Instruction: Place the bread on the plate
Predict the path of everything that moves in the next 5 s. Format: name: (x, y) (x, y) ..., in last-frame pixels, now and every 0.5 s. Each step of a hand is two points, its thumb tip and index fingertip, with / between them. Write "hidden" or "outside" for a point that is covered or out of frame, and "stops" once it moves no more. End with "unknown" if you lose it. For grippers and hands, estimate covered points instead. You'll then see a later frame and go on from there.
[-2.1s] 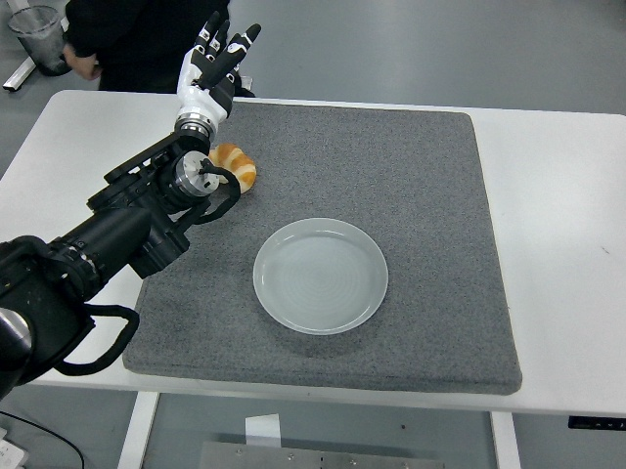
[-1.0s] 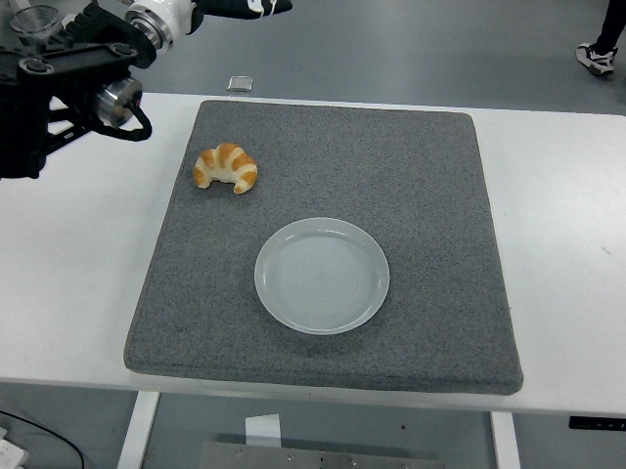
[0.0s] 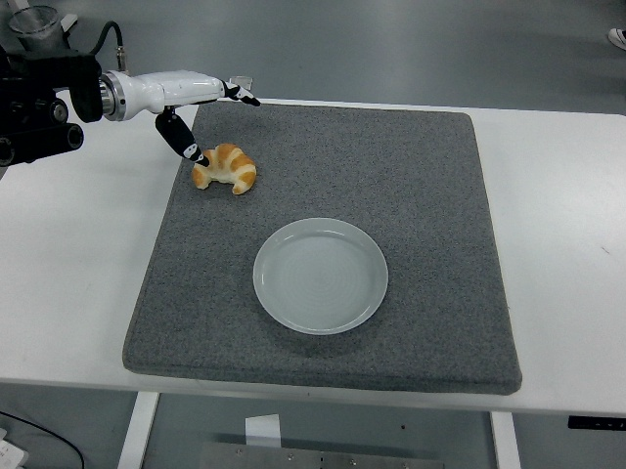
croissant bread: (225, 168) (225, 168) (225, 168) (225, 168) (225, 168) (228, 163) (235, 149) (250, 107) (286, 78) (343, 132) (359, 214)
white and black robot hand: (207, 163)/(259, 104) (200, 175)/(252, 122) (210, 187)/(261, 136) (217, 195)/(267, 146) (225, 187)/(261, 157) (231, 178)/(259, 156) (239, 162)/(264, 143) (255, 122)/(280, 100) (291, 95)/(321, 72) (344, 150)/(381, 132) (357, 230)/(398, 222)

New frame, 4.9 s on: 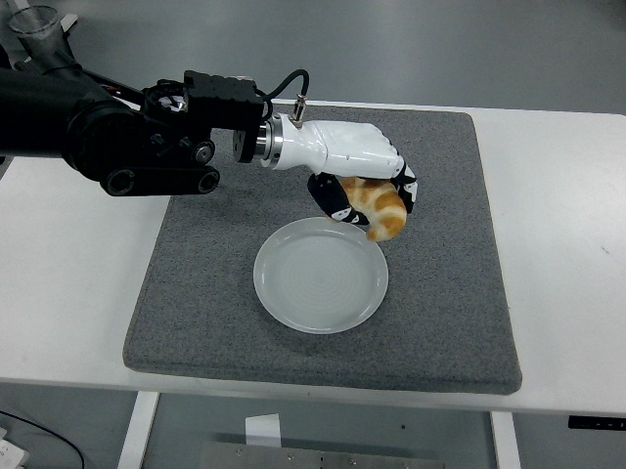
croissant bread: (369, 204) (322, 249) (319, 260) (318, 267) (320, 269) (326, 270) stops
white and black robot hand: (368, 222)/(409, 212) (318, 262)/(357, 259) (316, 273)/(353, 271) (315, 280)/(352, 278) (318, 282)/(354, 279) (320, 282)/(378, 270) (318, 279)/(398, 253) (348, 195)/(420, 121) (348, 86)/(368, 15) (281, 13)/(249, 0) (264, 14)/(216, 0)

